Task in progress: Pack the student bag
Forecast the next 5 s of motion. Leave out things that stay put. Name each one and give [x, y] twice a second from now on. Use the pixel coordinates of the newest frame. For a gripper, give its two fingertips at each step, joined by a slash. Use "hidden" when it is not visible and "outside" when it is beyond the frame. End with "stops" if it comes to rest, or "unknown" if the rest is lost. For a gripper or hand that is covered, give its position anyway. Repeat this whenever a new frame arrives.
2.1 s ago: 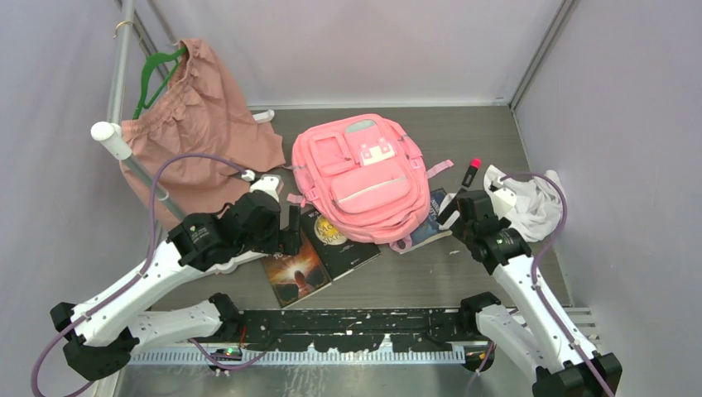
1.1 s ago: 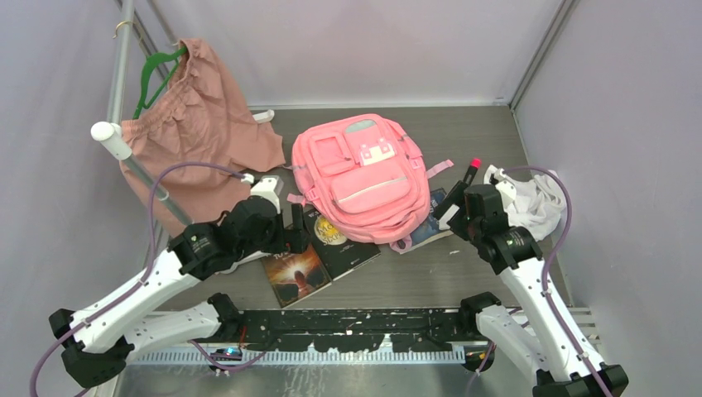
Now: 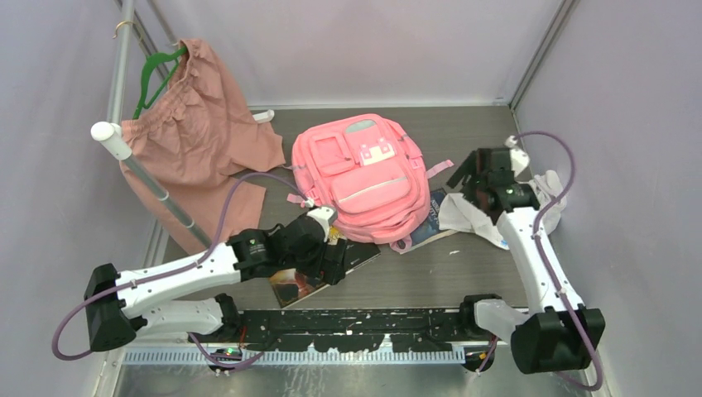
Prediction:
black marker with pink cap: hidden hidden hidden hidden [475, 160] [435, 207] [422, 242] [424, 249] [426, 256] [426, 257] [433, 255]
robot's left gripper: [314, 260]/[344, 272] [288, 268]/[320, 278] [292, 244]/[324, 257] [282, 243]/[315, 253] [301, 221]/[334, 235] [326, 197]/[356, 213] [331, 199]/[360, 216] [336, 207]/[363, 223] [336, 208]/[363, 225] [338, 207]/[365, 224] [357, 193]/[375, 213]
robot's right gripper: [455, 184]/[483, 204] [469, 180]/[495, 202] [465, 159]/[484, 170] [471, 176]/[480, 181] [472, 167]/[473, 168] [429, 208]/[432, 210] [416, 249]/[423, 254] [411, 254]/[423, 261] [419, 254]/[430, 263] [423, 259]/[430, 263] [428, 252]/[436, 257]

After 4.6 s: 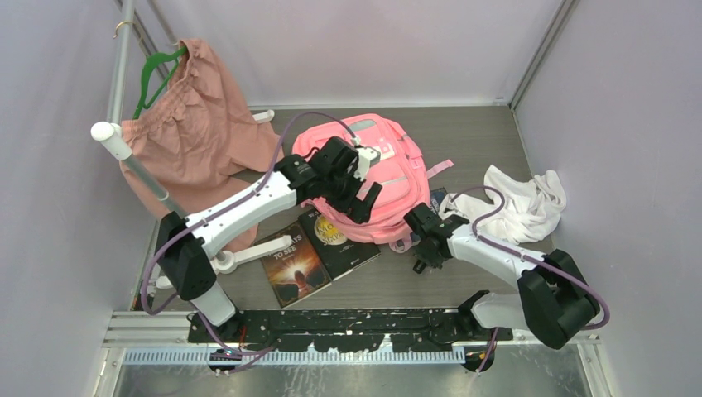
black marker with pink cap: [426, 257] [436, 254] [440, 253] [435, 248] [411, 225] [383, 197] [385, 189] hidden hidden hidden hidden
robot's left gripper: [343, 200]/[369, 219] [360, 194]/[378, 216] [360, 186]/[372, 204] [365, 186]/[367, 188] [367, 177]/[369, 178] [367, 182]/[369, 183] [368, 183]/[369, 184] [368, 186]/[369, 187] [368, 186]/[369, 187] [359, 175]/[386, 188] [313, 200]/[335, 210]
robot's right gripper: [424, 259]/[428, 262] [432, 252]/[439, 257] [437, 254]/[444, 260] [435, 252]/[442, 258] [405, 226]/[411, 231] [374, 196]/[379, 202] [381, 187]/[385, 193] [375, 190]/[379, 197] [370, 187]/[380, 201] [408, 216]/[414, 223] [427, 222]/[434, 228]

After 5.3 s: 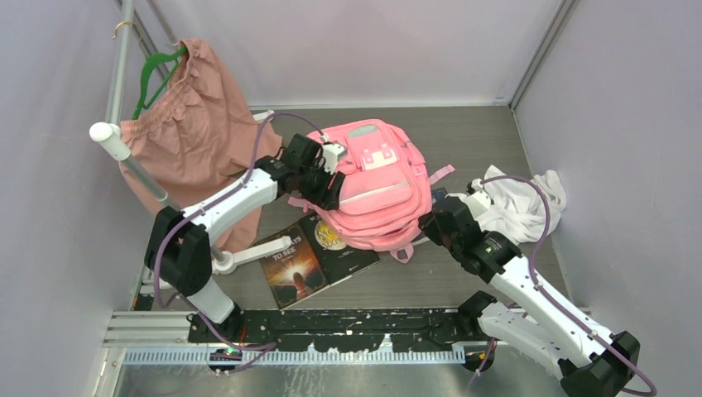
robot's left gripper: [324, 197]/[337, 206] [323, 186]/[332, 187] [322, 197]/[325, 197] [322, 192]/[326, 193] [322, 195]/[331, 198] [327, 208]/[335, 214] [324, 195]/[345, 199] [330, 198]/[348, 202] [331, 196]/[349, 200] [333, 201]/[348, 204] [330, 217]/[343, 218]

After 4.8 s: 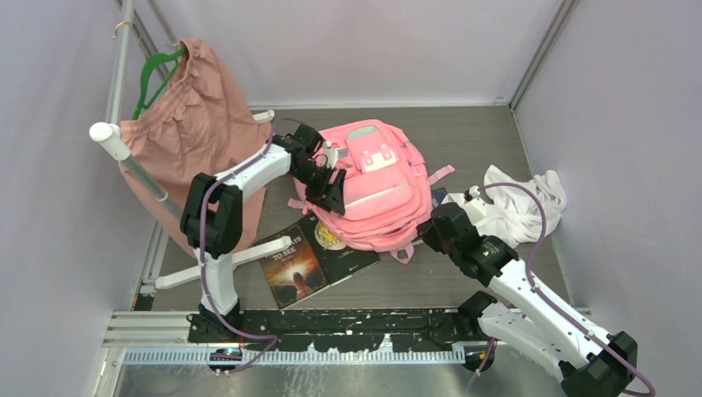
robot's left gripper: [332, 212]/[345, 214] [336, 224]/[348, 225] [303, 195]/[319, 192] [287, 206]/[305, 201] [292, 205]/[309, 200] [312, 214]/[331, 208] [323, 208]/[340, 202] [336, 206]/[345, 202] [341, 204]/[342, 203] [334, 196]/[335, 196] [324, 190]/[325, 190]
robot's right gripper: [419, 227]/[423, 230] [418, 228]/[422, 231] [361, 227]/[369, 230] [329, 213]/[339, 217] [335, 218]/[344, 222] [338, 219]/[343, 221] [342, 220]/[342, 220] [343, 220]/[343, 221] [352, 221]/[352, 221] [387, 214]/[388, 214] [385, 216]/[386, 216]

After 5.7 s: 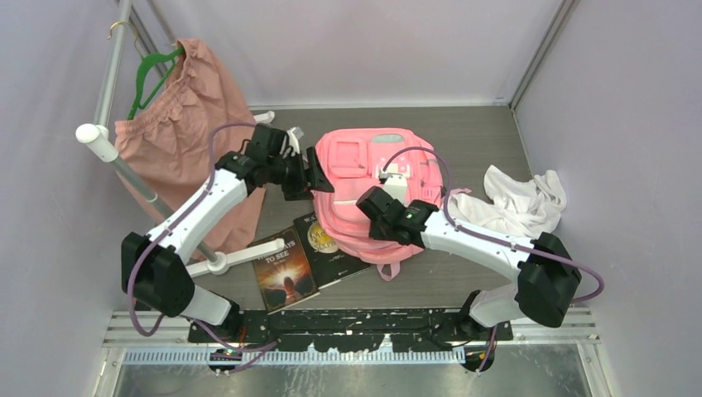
robot's left gripper: [315, 198]/[334, 190] [340, 216]/[356, 207] [344, 217]/[362, 208] [336, 227]/[354, 217] [346, 224]/[347, 223] [341, 210]/[343, 209] [341, 210]/[342, 209] [341, 207]/[342, 207] [342, 205]/[343, 205] [327, 205]/[338, 202] [320, 200]/[332, 198]
robot's right gripper: [376, 230]/[377, 230] [374, 230]/[374, 230] [375, 231]/[376, 231] [376, 231]/[376, 231] [378, 232]/[379, 232] [399, 227]/[400, 227] [414, 220]/[415, 220] [419, 212]/[419, 212] [415, 203]/[419, 203] [442, 190]/[452, 193] [421, 216]/[434, 222]

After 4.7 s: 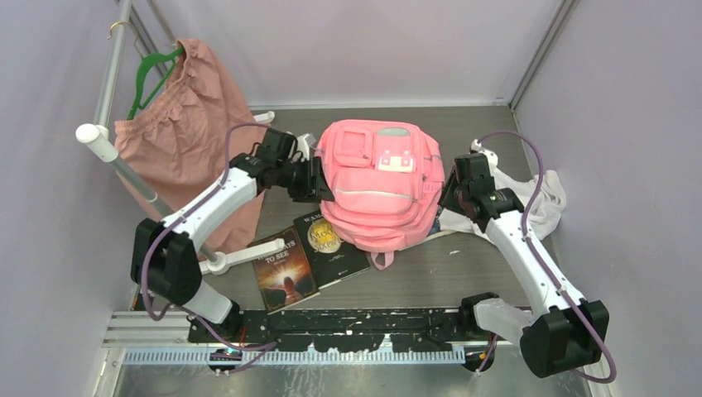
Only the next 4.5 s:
robot's left gripper: [321, 201]/[333, 198] [323, 206]/[335, 204] [324, 208]/[336, 205] [325, 209]/[336, 207] [326, 209]/[340, 208] [325, 211]/[340, 212] [319, 211]/[334, 212] [316, 212]/[331, 213] stops
robot's right gripper: [443, 200]/[455, 204] [393, 223]/[408, 228] [401, 213]/[422, 221] [404, 217]/[410, 219] [406, 194]/[406, 194] [385, 206]/[393, 208] [373, 210]/[391, 213] [369, 213]/[388, 216] [360, 215]/[379, 216] [354, 219]/[374, 219]

